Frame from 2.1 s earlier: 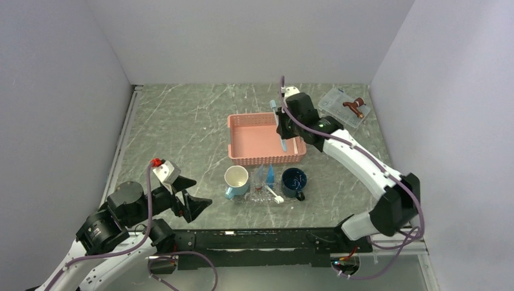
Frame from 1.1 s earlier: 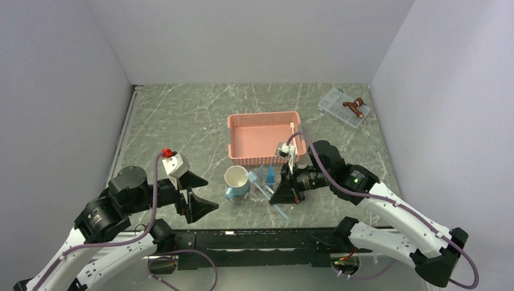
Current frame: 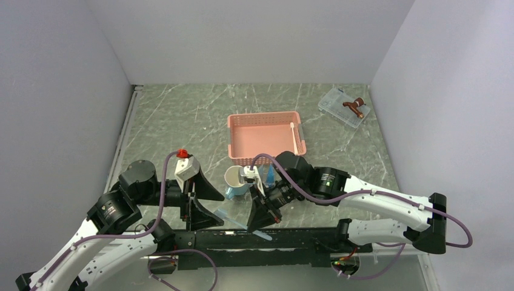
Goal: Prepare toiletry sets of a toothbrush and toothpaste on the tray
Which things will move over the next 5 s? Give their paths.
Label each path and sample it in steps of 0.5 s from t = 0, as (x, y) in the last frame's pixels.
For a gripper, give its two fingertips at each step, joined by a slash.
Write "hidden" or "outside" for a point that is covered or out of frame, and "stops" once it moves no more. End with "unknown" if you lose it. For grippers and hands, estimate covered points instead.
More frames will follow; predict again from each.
light blue toothbrush: (243, 224) (242, 223) (241, 222) (239, 218) (239, 207) (239, 196) (242, 189) (249, 187) (252, 187) hidden hidden
robot's left gripper: (224, 198)/(224, 221) (223, 208)/(223, 217) (223, 213)/(223, 214) (222, 208)/(222, 210) (217, 193)/(218, 194) (220, 186)/(221, 187) (235, 184)/(236, 185) (240, 182)/(241, 183) (246, 183)/(248, 184) (253, 186)/(254, 187) (255, 188)/(256, 189)
robot's right gripper: (247, 229)/(247, 229) (245, 227)/(245, 227) (244, 228)/(244, 227) (248, 217)/(251, 204) (266, 180)/(278, 171) (271, 176)/(284, 169) (272, 176)/(286, 169) (273, 177)/(286, 170) (274, 179)/(288, 172) stops

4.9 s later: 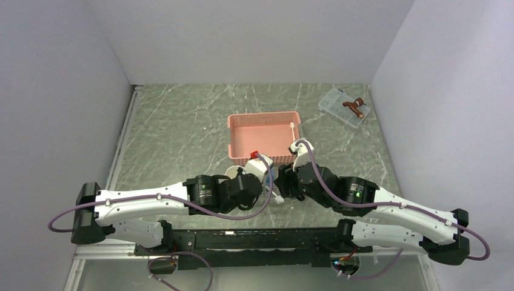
robot's left gripper: (255, 187)/(256, 188) (256, 189)/(258, 190) (256, 188)/(259, 190) (252, 187)/(259, 192) (248, 184)/(258, 191) (235, 166)/(253, 178) (205, 148)/(228, 157) (180, 138)/(207, 143) (164, 137)/(191, 139) (159, 145)/(187, 148) (159, 147)/(186, 149)
robot's right gripper: (275, 180)/(289, 174) (276, 181)/(289, 174) (276, 181)/(290, 174) (276, 181)/(290, 174) (276, 181)/(290, 174) (279, 174)/(297, 168) (293, 151)/(313, 149) (309, 133)/(333, 137) (325, 131)/(350, 136) stops

